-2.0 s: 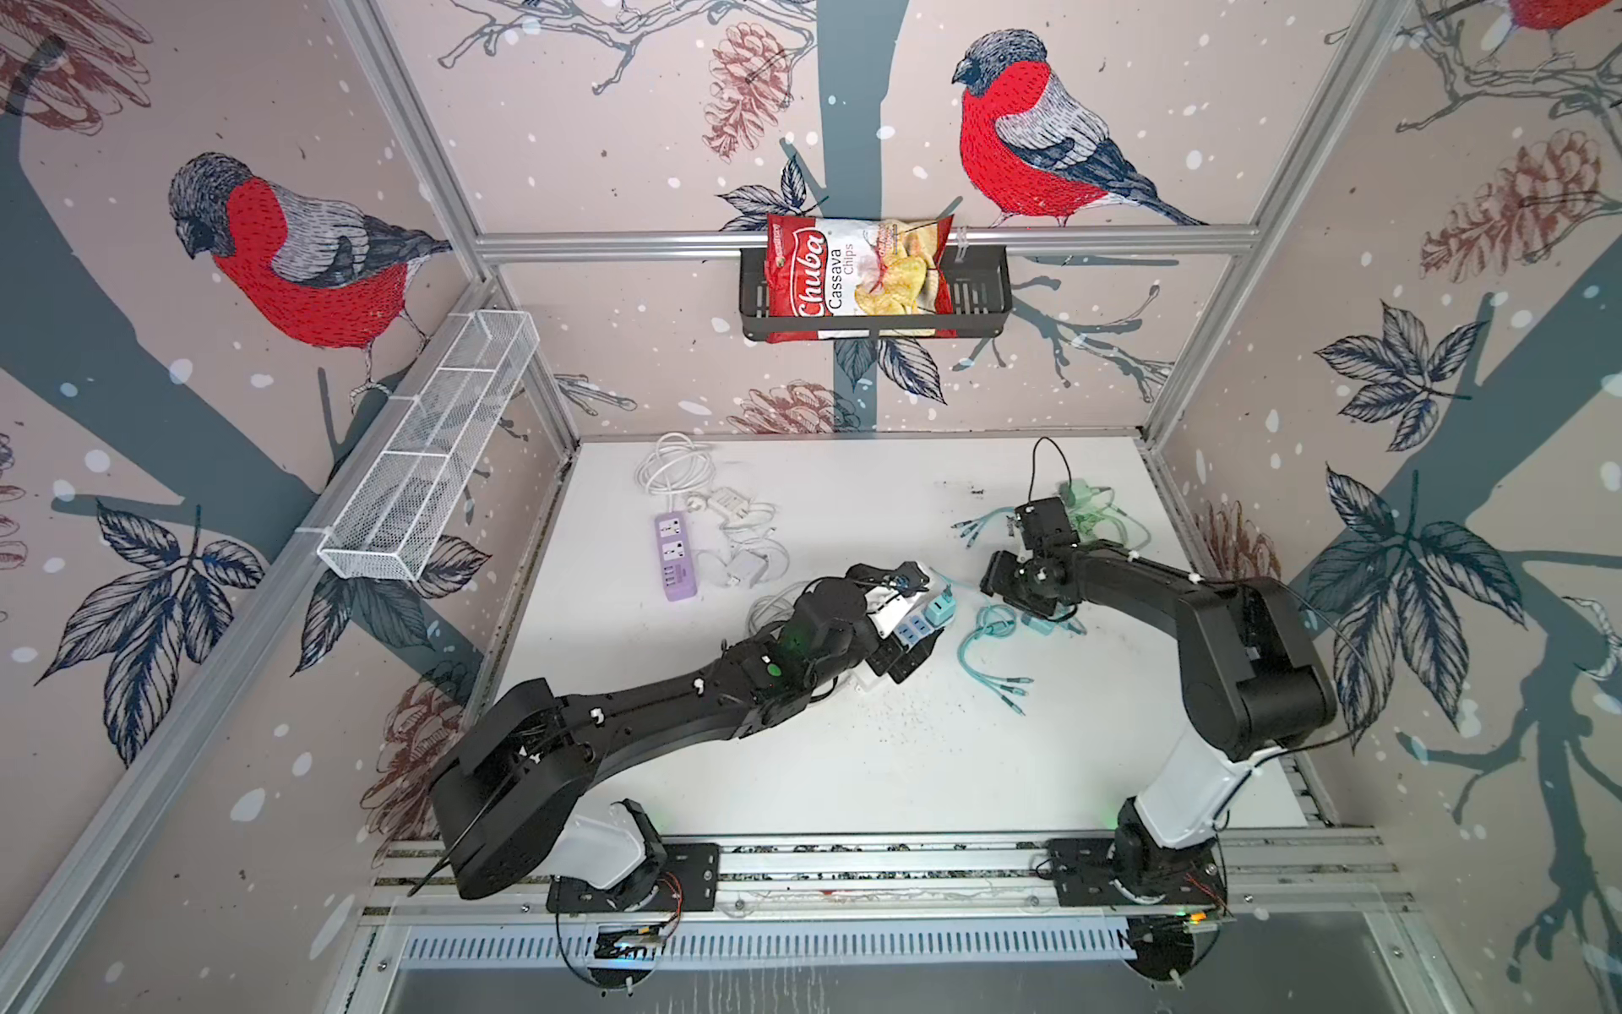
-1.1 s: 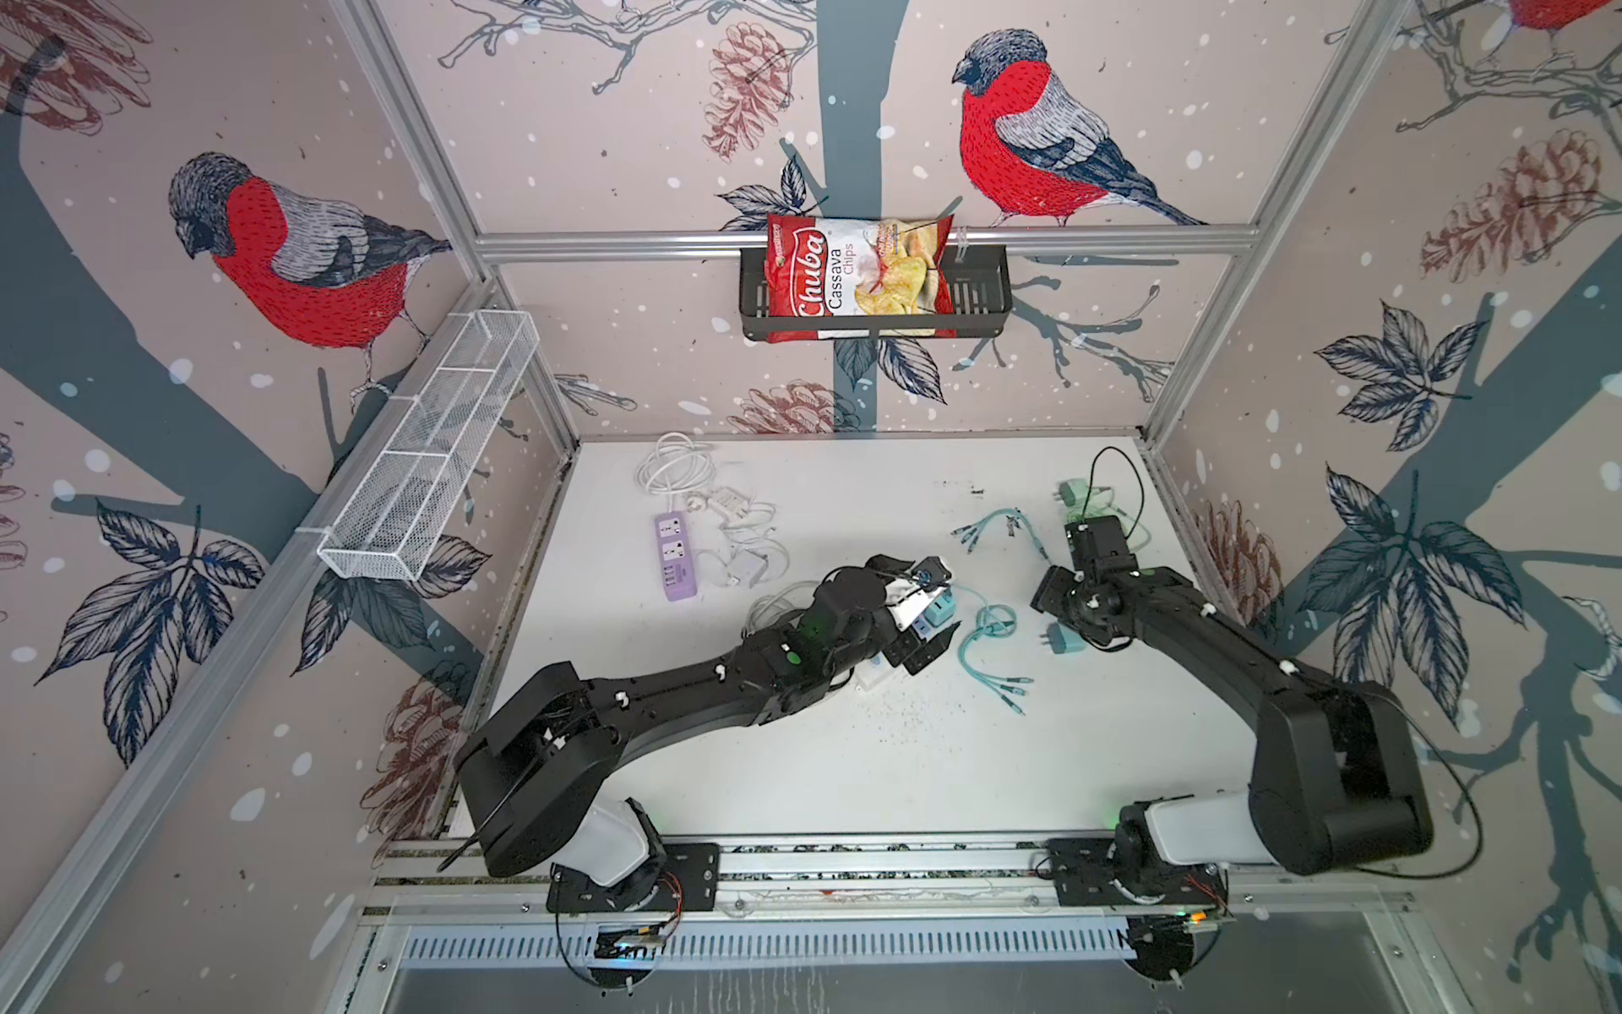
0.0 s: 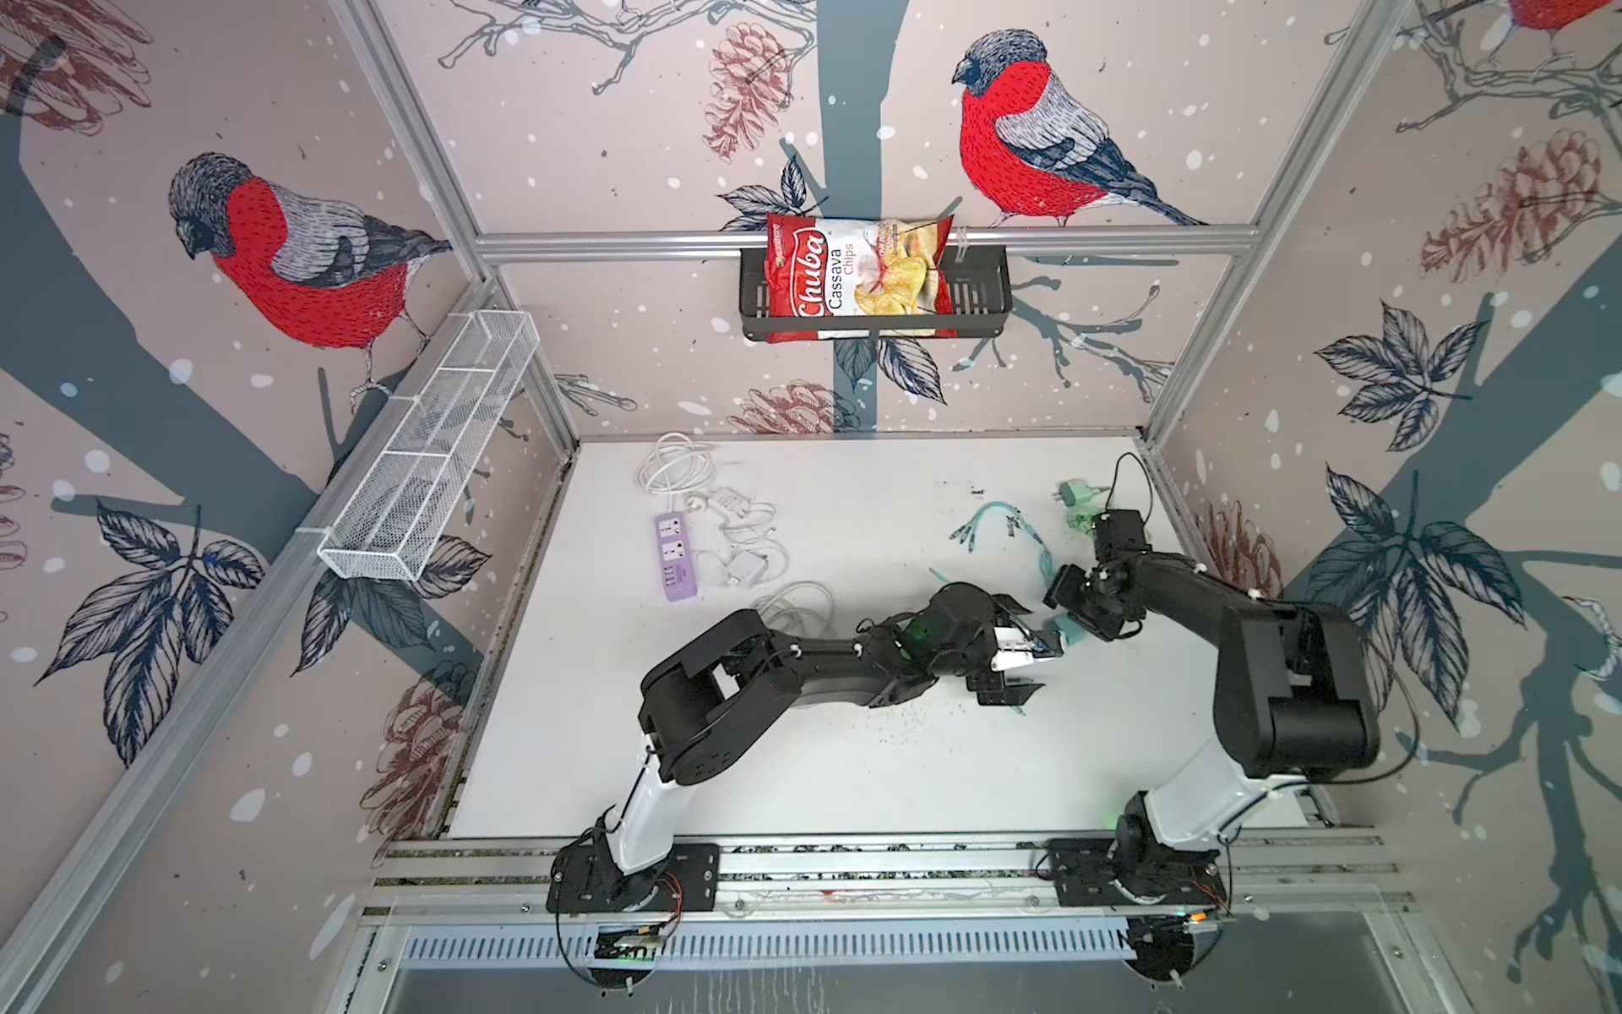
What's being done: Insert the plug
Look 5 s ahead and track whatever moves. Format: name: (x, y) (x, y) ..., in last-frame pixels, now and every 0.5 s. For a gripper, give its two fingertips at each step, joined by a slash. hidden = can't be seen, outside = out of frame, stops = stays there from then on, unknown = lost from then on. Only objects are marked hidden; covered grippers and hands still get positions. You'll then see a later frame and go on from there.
teal charger plug with cable: (1067, 631) (1062, 629) (1064, 625) (1064, 624) (1064, 622) (1064, 621) (1066, 615) (1059, 606) (1038, 603) (1020, 605) (1015, 606)
robot's left gripper: (1031, 615)/(1041, 683) (1045, 624)/(1055, 691) (1053, 604)/(1074, 664) (1056, 601)/(1079, 646) (1044, 603)/(1065, 639) (1050, 610)/(1064, 633) (1055, 607)/(1069, 632) (1057, 596)/(1071, 623) (1028, 586)/(1040, 613) (1017, 590)/(1030, 619) (1015, 588)/(1028, 617)
robot's right gripper: (1047, 601)/(1082, 623) (1044, 608)/(1083, 630) (1093, 602)/(1130, 632) (1127, 602)/(1160, 637) (1123, 599)/(1155, 633) (1126, 597)/(1158, 631) (1120, 589)/(1149, 623) (1106, 586)/(1126, 616) (1035, 580)/(1054, 599) (1025, 590)/(1046, 603) (1014, 597)/(1028, 605)

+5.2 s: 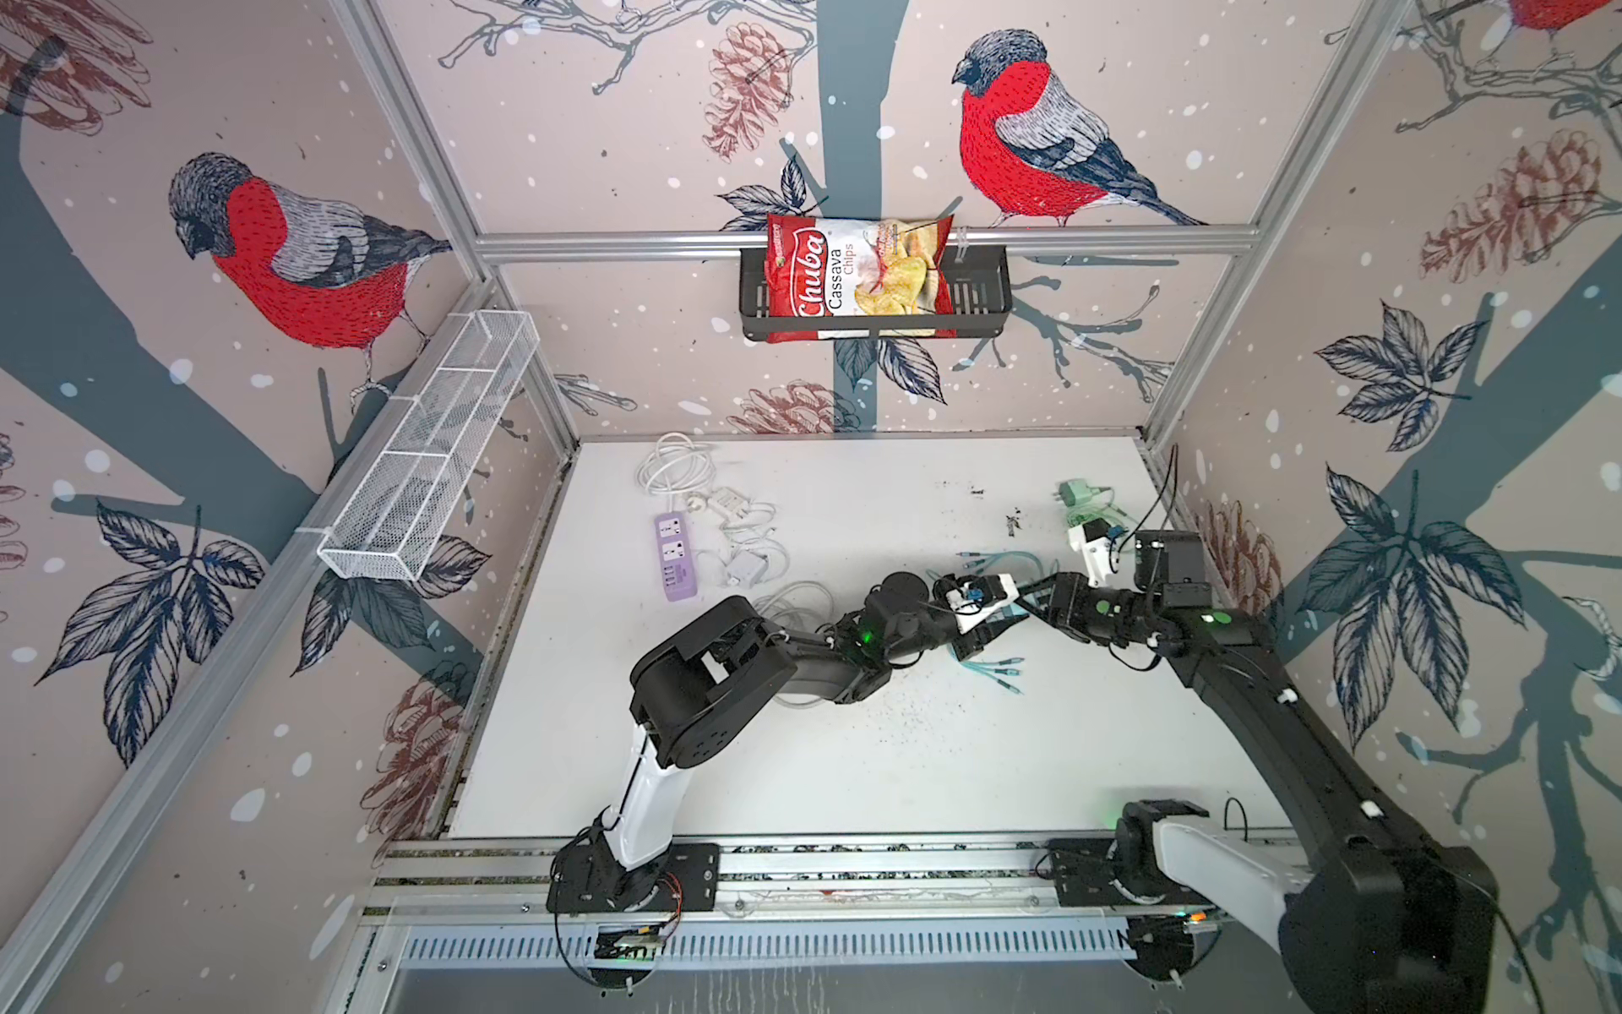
white and blue power strip: hidden hidden (912, 629) (911, 630) (896, 639) (890, 643) stops
teal charger plug with cable: (1014, 606) (1015, 599) (1012, 589) (983, 597) (933, 613) (915, 621) hidden hidden hidden hidden hidden
robot's left gripper: (1015, 587)/(1028, 616) (1011, 584)/(1026, 617) (960, 572)/(995, 626) (827, 591)/(879, 618) (786, 635)/(837, 652) stops
robot's right gripper: (1014, 595)/(1028, 604) (1015, 596)/(1025, 600) (1030, 579)/(1043, 584) (983, 601)/(996, 602) (918, 617)/(931, 611) (908, 613)/(921, 605) (908, 621)/(920, 613) (905, 624)/(918, 616) (904, 626)/(916, 618) stops

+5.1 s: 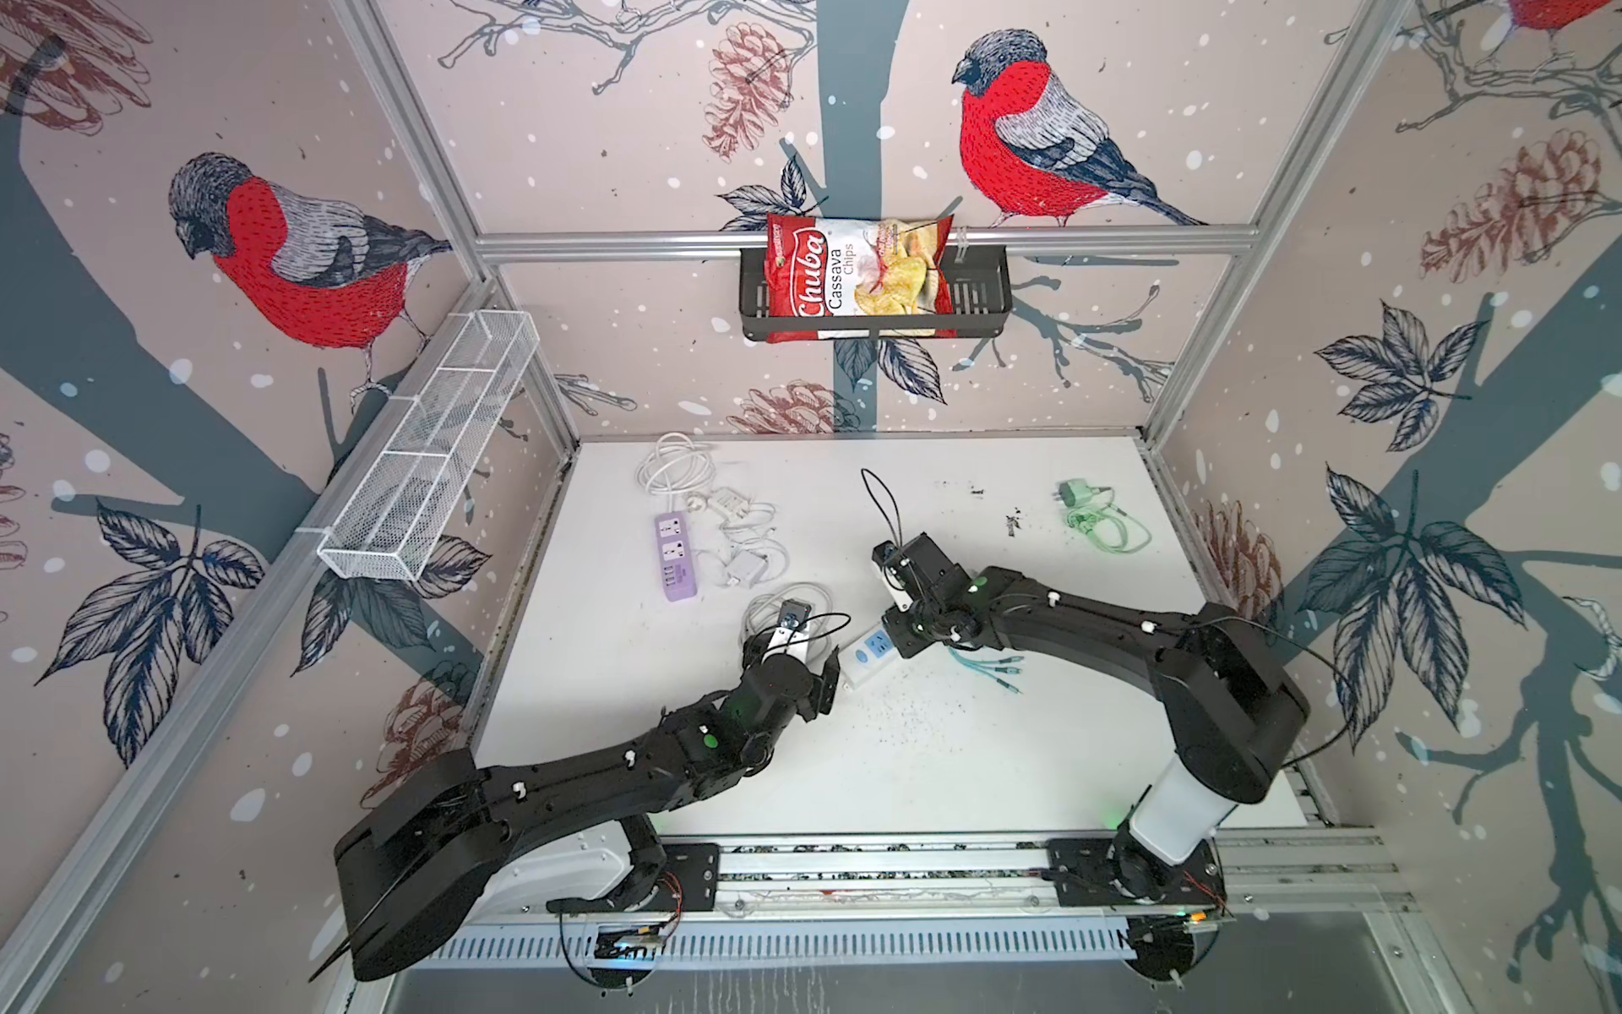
green charger plug with cable: (1095, 512) (1095, 512) (1095, 512) (1095, 512) (1095, 512) (1094, 515) (1090, 530) (1072, 575) (1052, 636) (1076, 634) (1090, 634)
robot's left gripper: (783, 633)/(835, 651) (773, 635)/(827, 653) (776, 620)/(834, 639) (789, 577)/(854, 593) (773, 583)/(839, 599) (767, 596)/(833, 611) (771, 602)/(836, 619) (793, 598)/(855, 623) (849, 611)/(906, 649) (931, 618)/(985, 662) (988, 608)/(1042, 636)
robot's right gripper: (893, 633)/(906, 625) (888, 648)/(913, 633) (905, 657)/(936, 641) (1004, 595)/(1048, 601) (1105, 508)/(1131, 536) (1098, 472)/(1116, 498) (1059, 492)/(1078, 511) (1027, 551)/(1049, 567) (1021, 617)/(1048, 639) (1038, 597)/(1071, 626) (1080, 578)/(1110, 609)

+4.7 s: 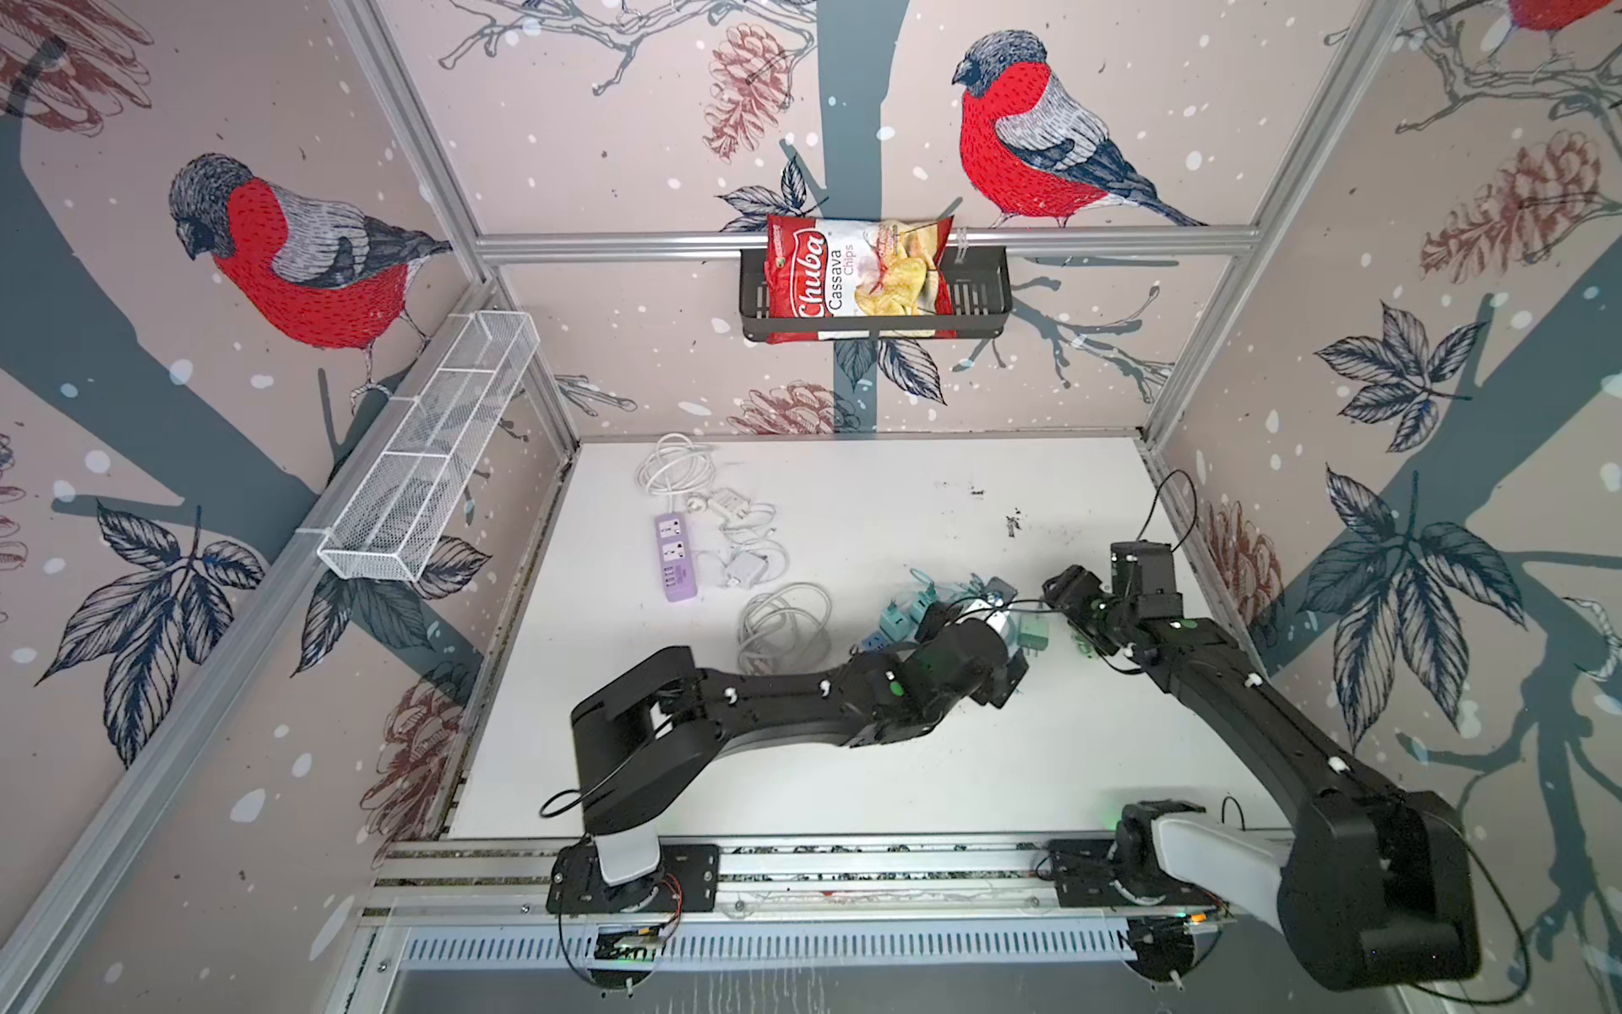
robot's left gripper: (961, 609)/(1017, 649) (993, 614)/(1047, 639) (1002, 620)/(1055, 644) (1002, 625)/(1052, 647) (1001, 627)/(1043, 646) (1008, 628)/(1040, 643) (1024, 614)/(1063, 637) (1013, 617)/(1049, 637) (1012, 621)/(1039, 635) (1014, 622)/(1038, 636) (1005, 612)/(1028, 630)
robot's right gripper: (1047, 584)/(1078, 613) (1093, 580)/(1123, 611) (1101, 590)/(1131, 621) (1102, 597)/(1133, 626) (1102, 600)/(1132, 630) (1106, 600)/(1137, 630) (1117, 590)/(1148, 620) (1120, 593)/(1151, 623) (1122, 593)/(1152, 624) (1125, 591)/(1155, 622) (1121, 571)/(1149, 600)

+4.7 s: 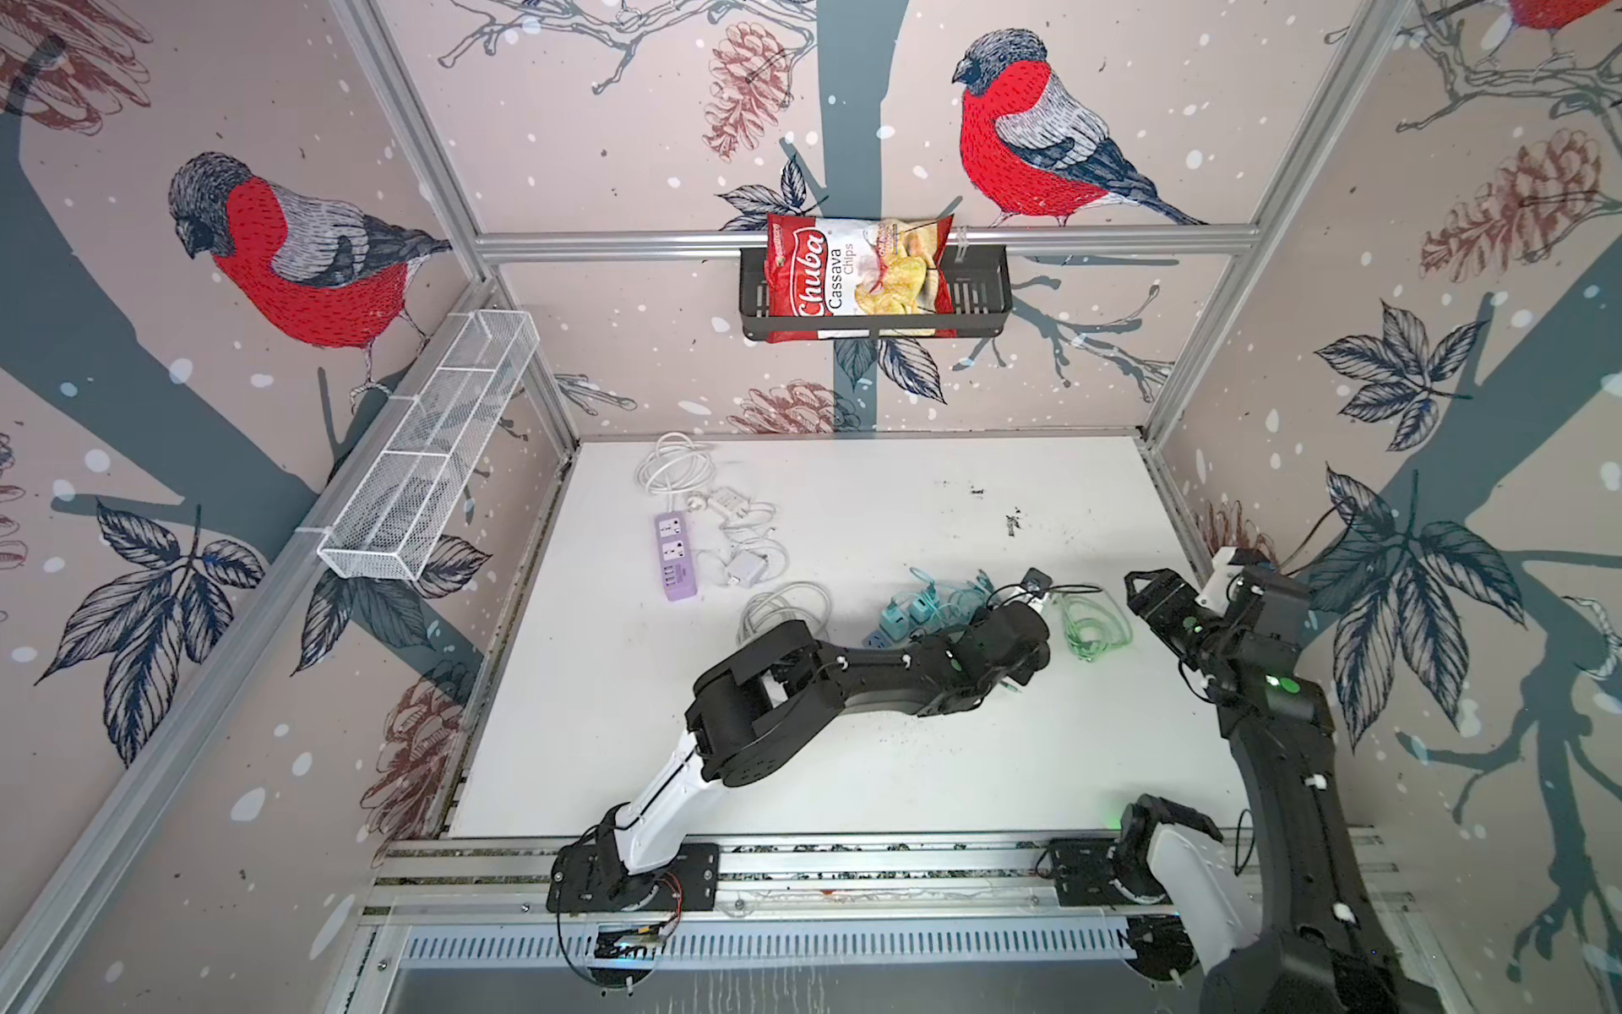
green charger plug with cable: (1085, 626) (1043, 645) (1002, 663) (980, 683) (971, 692) (960, 703) (945, 702) (940, 696) (952, 677) stops
robot's left gripper: (1015, 614)/(1039, 630) (986, 615)/(1010, 634) (956, 641)/(976, 666) (938, 659)/(956, 686) (931, 661)/(949, 688) (926, 660)/(945, 687) (922, 652)/(942, 678) (923, 648)/(943, 674) (908, 629)/(949, 677) (851, 593)/(909, 631) (765, 601)/(829, 625)
robot's right gripper: (1130, 577)/(1160, 607) (1092, 579)/(1112, 602) (1023, 597)/(1038, 608) (971, 600)/(990, 602) (946, 640)/(965, 637) (934, 654)/(953, 649) (929, 665)/(945, 657) (932, 664)/(942, 658) (942, 646)/(953, 641) (963, 619)/(977, 617) (956, 629)/(971, 625)

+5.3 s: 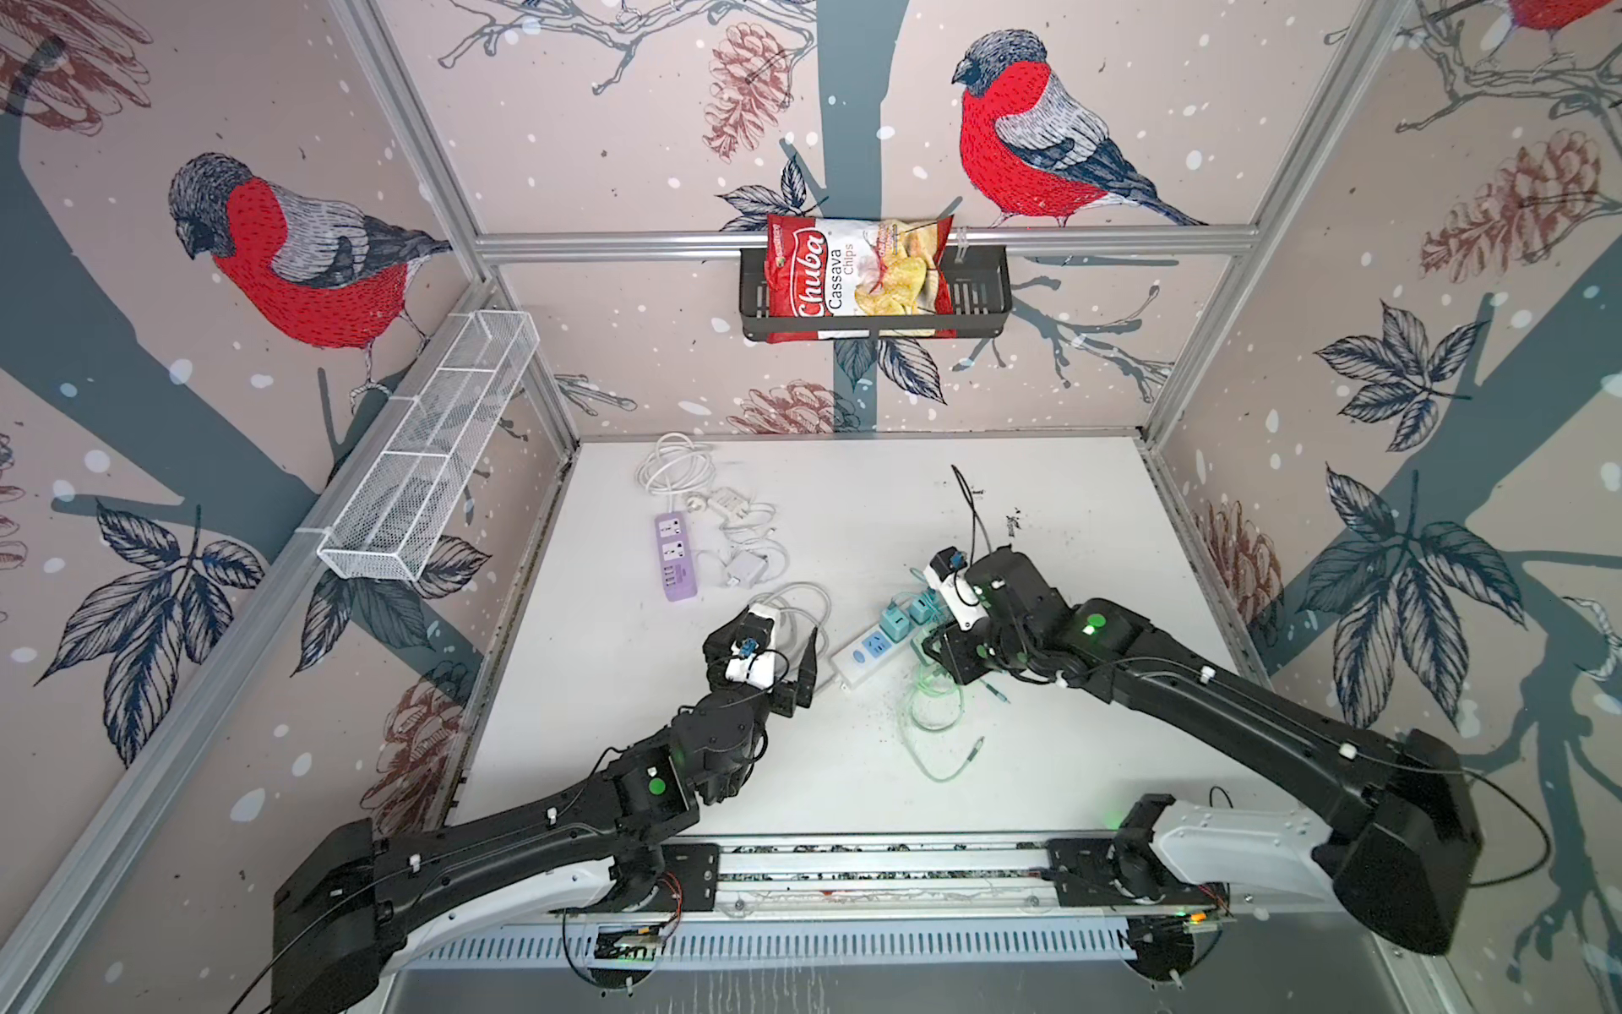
white and blue power strip: (884, 636) (884, 636) (884, 636) (886, 638) (905, 631) (931, 623) (945, 619) stops
teal charger plug with cable: (895, 621) (895, 621) (895, 621) (895, 621) (908, 617) (931, 606) (945, 603) stops
green charger plug with cable: (938, 695) (938, 705) (940, 707) (937, 704) (940, 696) (974, 669) (993, 648) (992, 656) stops
robot's left gripper: (751, 610)/(814, 630) (779, 621)/(812, 634) (809, 626)/(830, 635) (812, 643)/(829, 651) (838, 649)/(853, 656) (894, 647)/(909, 655) (905, 648)/(919, 656) (895, 642)/(909, 651) (872, 643)/(887, 652) (859, 639)/(874, 647) (840, 635)/(856, 643)
robot's right gripper: (926, 647)/(940, 640) (929, 661)/(943, 655) (938, 662)/(952, 657) (933, 659)/(946, 656) (939, 638)/(953, 638) (958, 596)/(972, 597) (985, 603)/(999, 604) (1009, 615)/(1025, 618) (965, 617)/(981, 619) (950, 623)/(966, 626) (949, 617)/(965, 621)

